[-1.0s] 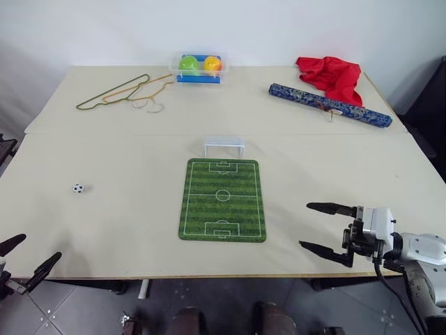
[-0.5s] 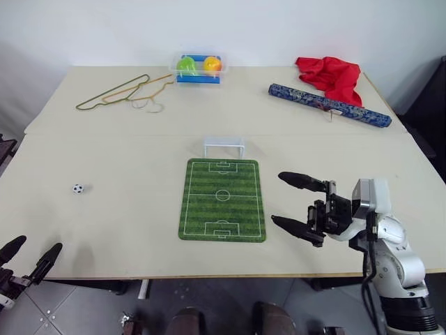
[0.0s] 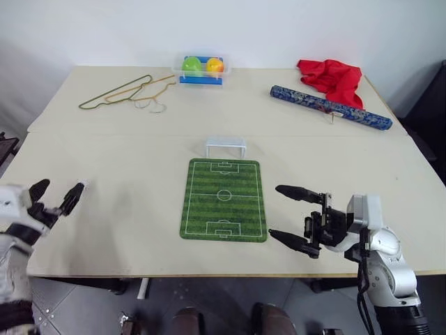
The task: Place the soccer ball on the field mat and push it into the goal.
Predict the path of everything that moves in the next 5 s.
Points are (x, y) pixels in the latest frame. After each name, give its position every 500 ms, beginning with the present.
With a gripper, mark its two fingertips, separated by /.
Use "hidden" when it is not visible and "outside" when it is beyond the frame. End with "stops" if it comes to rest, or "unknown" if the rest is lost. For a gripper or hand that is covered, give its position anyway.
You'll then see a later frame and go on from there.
small soccer ball: (78, 188) (74, 191) (117, 184) (193, 208) (220, 219) (223, 222) (223, 224) (224, 224) (224, 224) (224, 224) (226, 209)
left gripper: (49, 180)/(83, 184) (72, 187)/(89, 188) (120, 179)/(128, 186) (197, 203)/(201, 214) (225, 214)/(226, 226) (228, 217)/(228, 229) (229, 218)/(229, 233) (225, 214)/(225, 239) (206, 215)/(206, 239) (209, 252)/(209, 261) (223, 224)/(225, 229)
right gripper: (275, 188)/(269, 230) (287, 202)/(279, 244) (309, 215)/(301, 257) (327, 226)/(317, 266) (324, 220)/(311, 259) (314, 207)/(299, 246) (307, 196)/(291, 235) (305, 192)/(289, 229) (305, 193)/(291, 231) (320, 210)/(311, 248) (330, 228)/(319, 266)

